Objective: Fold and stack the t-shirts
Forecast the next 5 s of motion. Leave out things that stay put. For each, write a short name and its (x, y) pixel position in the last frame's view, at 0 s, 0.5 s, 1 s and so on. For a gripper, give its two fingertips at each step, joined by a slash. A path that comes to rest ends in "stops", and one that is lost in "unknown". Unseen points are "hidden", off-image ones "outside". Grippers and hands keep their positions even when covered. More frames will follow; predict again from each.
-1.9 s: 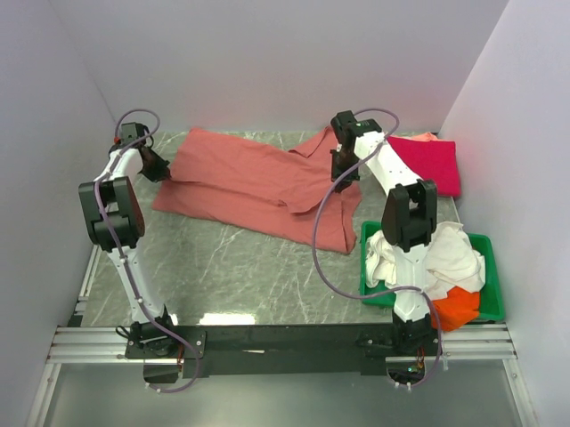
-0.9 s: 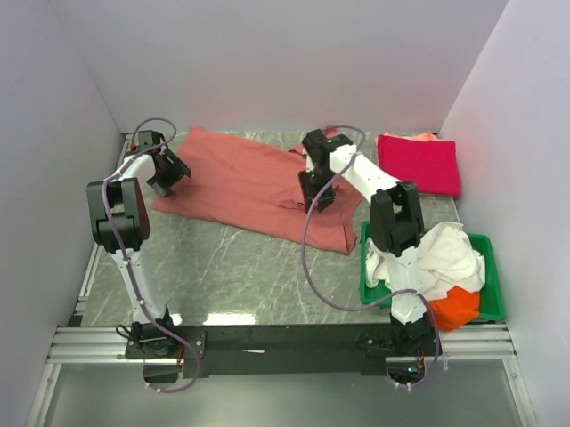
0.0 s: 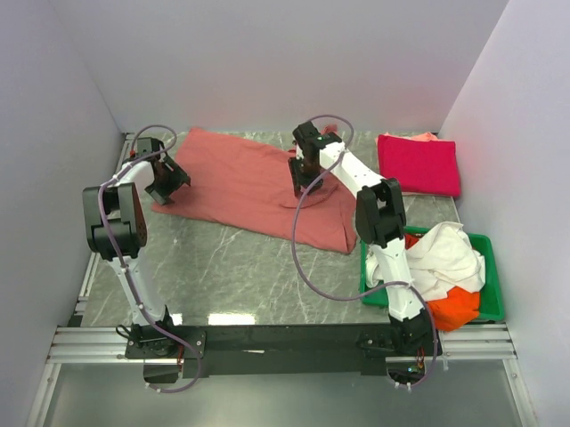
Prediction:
robot's left gripper: (173, 201)/(189, 186) (173, 204)/(189, 189) (173, 205)/(189, 190) (173, 206)/(189, 190) (172, 207)/(188, 192) (171, 210)/(188, 195) (169, 210)/(186, 195) (166, 210)/(184, 195) (167, 210)/(184, 195) (160, 206)/(178, 191) (155, 206)/(173, 191)
robot's right gripper: (296, 194)/(307, 193) (293, 182)/(305, 182) (292, 188)/(302, 188) (298, 195)/(298, 195) (294, 190)/(294, 190) (289, 186)/(289, 186) (284, 181)/(288, 181) (285, 177)/(299, 177) (316, 221)/(331, 222) (329, 238)/(346, 240) (323, 248)/(336, 250)

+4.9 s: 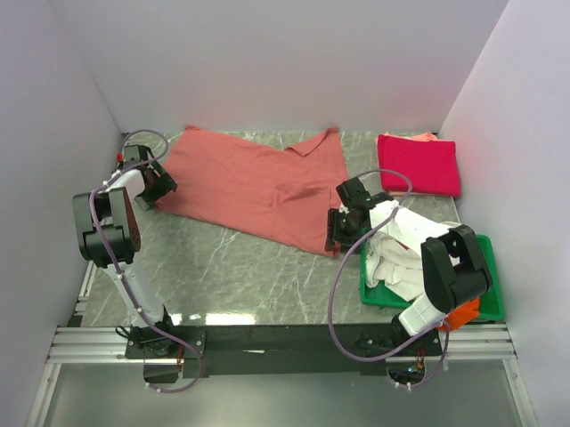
salmon red t-shirt: (256, 189) (254, 189) (249, 192) (244, 198) (244, 210) (246, 220) (242, 220) (238, 222) (233, 238) (235, 251) (237, 254)
robot's left gripper: (155, 206)/(173, 191) (153, 205)/(170, 191) (147, 206)/(165, 192) (140, 217)/(159, 203) (135, 242)/(156, 226) (143, 223)/(164, 206) (162, 218)/(182, 203) (150, 220)/(169, 205) (143, 241)/(162, 223) (143, 261)/(163, 241) (134, 226)/(153, 206)
robot's right gripper: (326, 248)/(340, 250) (327, 258)/(333, 259) (327, 255)/(327, 255) (324, 264)/(324, 264) (332, 291)/(333, 291) (324, 264)/(339, 266) (302, 247)/(316, 248) (298, 257)/(310, 258) (295, 275)/(307, 276) (303, 290)/(315, 290) (305, 236)/(319, 237)

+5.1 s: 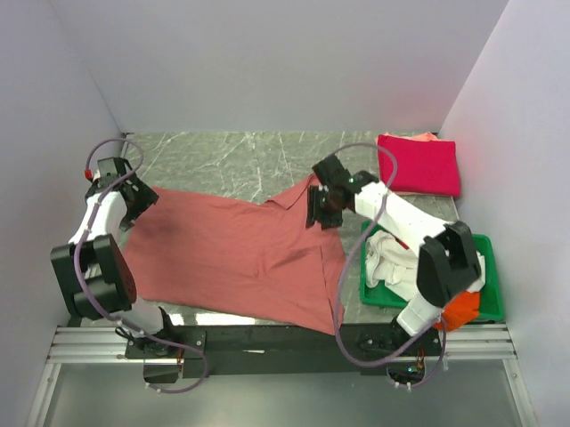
salmon red t-shirt: (237, 254) (237, 255) (237, 255) (237, 255) (237, 255) (237, 255) (237, 255) (237, 255) (240, 248) (252, 227) (253, 230)
robot's left gripper: (133, 223)/(153, 204) (134, 209)/(152, 191) (135, 198)/(154, 182) (140, 199)/(159, 183) (141, 198)/(159, 184) (144, 194)/(155, 186) (147, 191)/(155, 186) (154, 189)/(155, 188) (155, 184)/(155, 184) (170, 157)/(170, 157) (170, 177)/(170, 177)
robot's right gripper: (307, 226)/(321, 228) (307, 189)/(320, 191) (305, 179)/(316, 183) (304, 176)/(313, 179) (307, 178)/(307, 178) (308, 179)/(308, 179) (308, 179)/(308, 179) (308, 179)/(308, 179) (317, 176)/(317, 176) (332, 148)/(332, 148) (336, 162)/(336, 162)

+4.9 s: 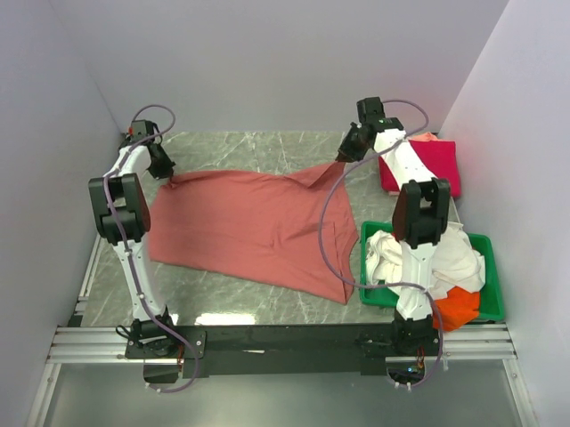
salmon red t-shirt: (254, 229) (250, 237) (248, 239) (248, 242) stops
robot's left gripper: (172, 175)/(172, 175) (156, 182)/(156, 182) (155, 191)/(155, 191) (150, 197)/(150, 197) (146, 206)/(146, 206) (134, 204)/(157, 193) (167, 199)/(190, 190) (169, 202)/(192, 192) stops
robot's right gripper: (337, 160)/(337, 160) (321, 193)/(321, 193) (323, 211)/(323, 211) (324, 228)/(324, 228) (321, 241)/(321, 241) (315, 242)/(324, 243) (276, 257)/(284, 254) (272, 268)/(279, 265) (297, 264)/(304, 262) (296, 259)/(303, 258) (287, 249)/(295, 248)

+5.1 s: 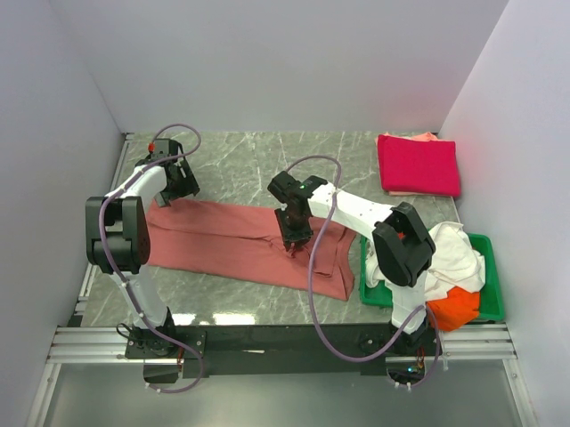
robot's left gripper: (171, 204)/(194, 195) (172, 206)/(194, 196) (172, 207)/(195, 197) (172, 207)/(195, 197) (172, 206)/(195, 197) (172, 206)/(195, 197) (172, 207)/(194, 197) (164, 211)/(186, 201) (161, 212)/(183, 201) (157, 213)/(178, 201) (156, 213)/(177, 201)
robot's right gripper: (287, 250)/(295, 248) (290, 258)/(298, 256) (290, 260)/(297, 258) (294, 259)/(294, 259) (283, 259)/(283, 259) (273, 264)/(283, 262) (301, 235)/(313, 236) (337, 217)/(349, 220) (338, 220)/(348, 223) (345, 221)/(345, 221) (345, 220)/(354, 222)

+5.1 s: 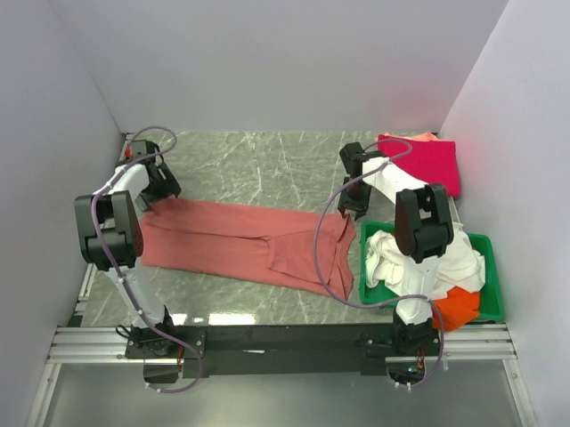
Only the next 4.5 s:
salmon red t-shirt: (247, 245) (247, 245) (247, 245) (249, 237) (251, 228) (252, 226) (251, 228) (250, 230) (253, 225) (253, 225)
robot's left gripper: (153, 209)/(175, 196) (186, 194)/(210, 185) (207, 217)/(229, 209) (209, 220)/(230, 212) (214, 205)/(235, 197) (208, 219)/(229, 211) (208, 223)/(228, 214) (212, 231)/(232, 221) (214, 239)/(234, 229) (212, 243)/(233, 233)
robot's right gripper: (345, 216)/(355, 219) (332, 206)/(344, 208) (315, 227)/(325, 229) (314, 219)/(324, 222) (313, 192)/(322, 195) (300, 175)/(310, 179) (289, 228)/(300, 230) (294, 225)/(304, 227) (297, 195)/(306, 199) (292, 177)/(302, 181)

